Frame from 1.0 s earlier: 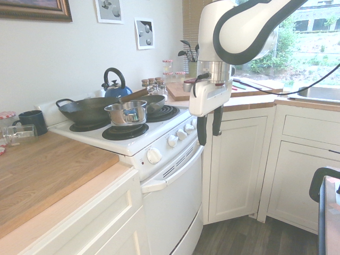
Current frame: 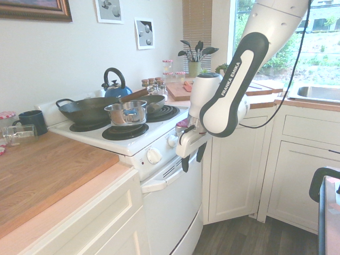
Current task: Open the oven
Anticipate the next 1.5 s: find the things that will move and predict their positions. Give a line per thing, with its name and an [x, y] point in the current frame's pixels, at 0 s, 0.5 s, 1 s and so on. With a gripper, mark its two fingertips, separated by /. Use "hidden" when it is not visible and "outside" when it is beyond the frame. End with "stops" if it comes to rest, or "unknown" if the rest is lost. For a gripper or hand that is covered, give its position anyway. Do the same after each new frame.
white oven door: [175, 199] [175, 199] [177, 201] [188, 207]
robot gripper: [185, 172]/[199, 162] [174, 172]/[186, 163] [180, 180]/[192, 170] [212, 190]/[221, 179]

